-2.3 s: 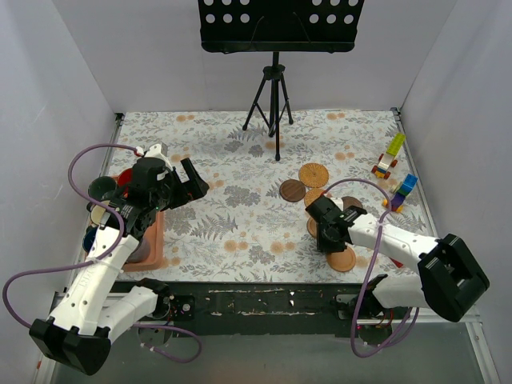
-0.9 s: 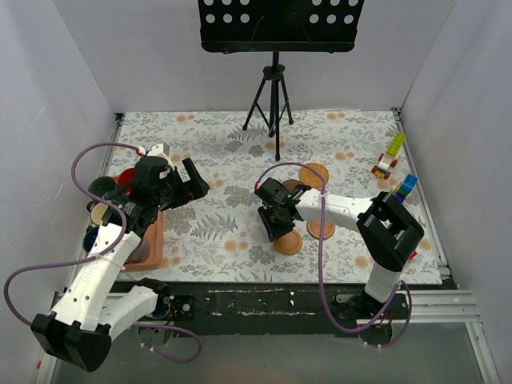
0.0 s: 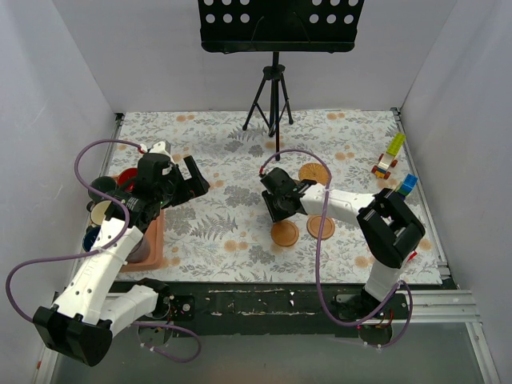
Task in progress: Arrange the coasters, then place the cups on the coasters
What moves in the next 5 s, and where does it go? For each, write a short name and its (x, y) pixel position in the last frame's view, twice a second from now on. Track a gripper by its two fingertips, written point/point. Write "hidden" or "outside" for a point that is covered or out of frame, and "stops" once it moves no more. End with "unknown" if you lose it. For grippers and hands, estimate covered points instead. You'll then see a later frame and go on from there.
light wooden coaster: (285, 233) (285, 233) (285, 234) (286, 235) (287, 234) (290, 229) (292, 223) (293, 220) (294, 217) stops
robot's right gripper: (274, 217)/(280, 215) (270, 231)/(284, 221) (270, 241)/(282, 231) (270, 241)/(282, 230) (278, 243)/(287, 235) (280, 235)/(289, 229) (281, 228)/(289, 222) (281, 224)/(290, 218) (282, 220)/(290, 214) (282, 217)/(291, 211) (282, 216)/(292, 210)

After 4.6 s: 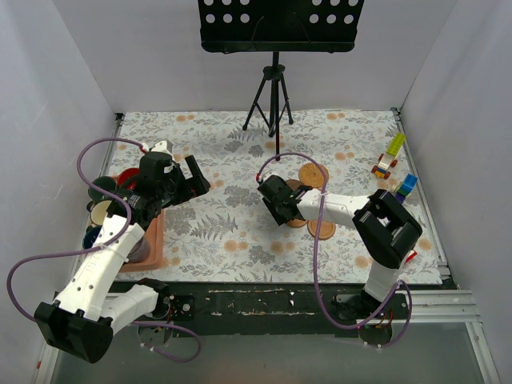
dark wooden coaster: hidden hidden (350, 208) (350, 208) (350, 208) (350, 209) (351, 210) (352, 212) (351, 219) (349, 231) (346, 239)
robot's right gripper: (282, 217)/(291, 211) (282, 216)/(292, 210) (272, 203)/(289, 193) (314, 184)/(335, 180) (336, 196)/(348, 195) (334, 199)/(345, 199) (337, 202)/(347, 203) (340, 206)/(349, 206) (342, 219)/(350, 220) (338, 233)/(346, 234) (334, 242)/(341, 243)

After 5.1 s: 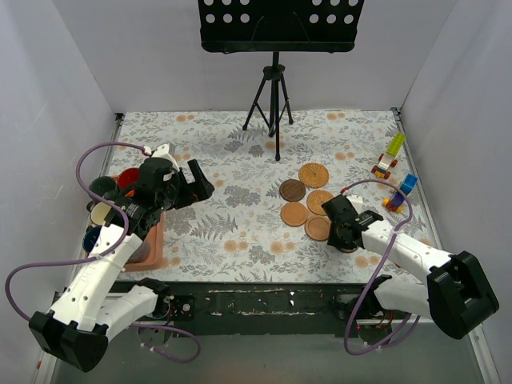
dark wooden coaster: (346, 241) (342, 243) (338, 247) (338, 250) (338, 250) (338, 250) (338, 250) (338, 250) (333, 254) (317, 255) (290, 248)
robot's right gripper: (333, 243)/(341, 244) (330, 245)/(338, 246) (326, 253)/(333, 254) (320, 248)/(332, 247) (318, 251)/(325, 250) (316, 251)/(323, 250) (319, 248)/(327, 247) (320, 251)/(327, 249) (318, 254)/(323, 253) (303, 255)/(307, 254) (272, 245)/(276, 243)

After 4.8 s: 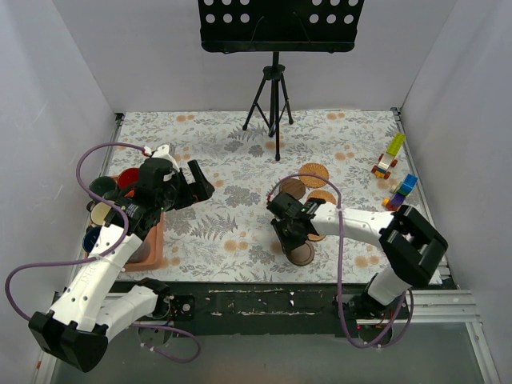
dark wooden coaster: (300, 253) (276, 241) (266, 237) stops
robot's right gripper: (284, 251)/(288, 249) (256, 235)/(259, 232) (247, 223)/(261, 214) (302, 208)/(320, 207) (332, 210)/(339, 211) (338, 215)/(343, 215) (336, 213)/(340, 213) (334, 209)/(338, 209) (332, 205)/(345, 206) (322, 226)/(335, 226) (324, 225)/(331, 225)

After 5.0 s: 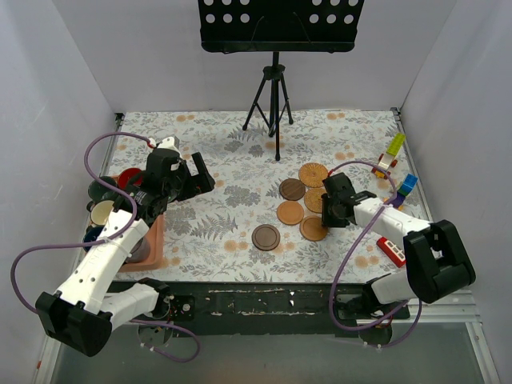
robot's right gripper: (325, 224)/(331, 225) (327, 221)/(332, 221) (328, 220)/(334, 220) (323, 212)/(336, 212) (279, 198)/(292, 193) (265, 208)/(274, 203) (264, 214)/(273, 209) (266, 219)/(275, 214) stops

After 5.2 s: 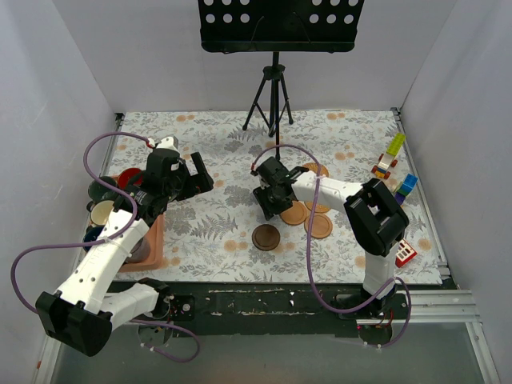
dark wooden coaster: (266, 237) (266, 238) (266, 238) (266, 238) (266, 238) (264, 230) (263, 221) (265, 213) (267, 207) (268, 203) (270, 201)
robot's right gripper: (266, 218)/(277, 212) (252, 235)/(261, 225) (255, 247)/(262, 238) (256, 248)/(262, 241) (258, 246)/(262, 241) (255, 238)/(258, 233) (254, 227)/(258, 222) (255, 218)/(258, 214) (257, 213)/(261, 209) (257, 209)/(261, 206) (260, 206)/(263, 203)

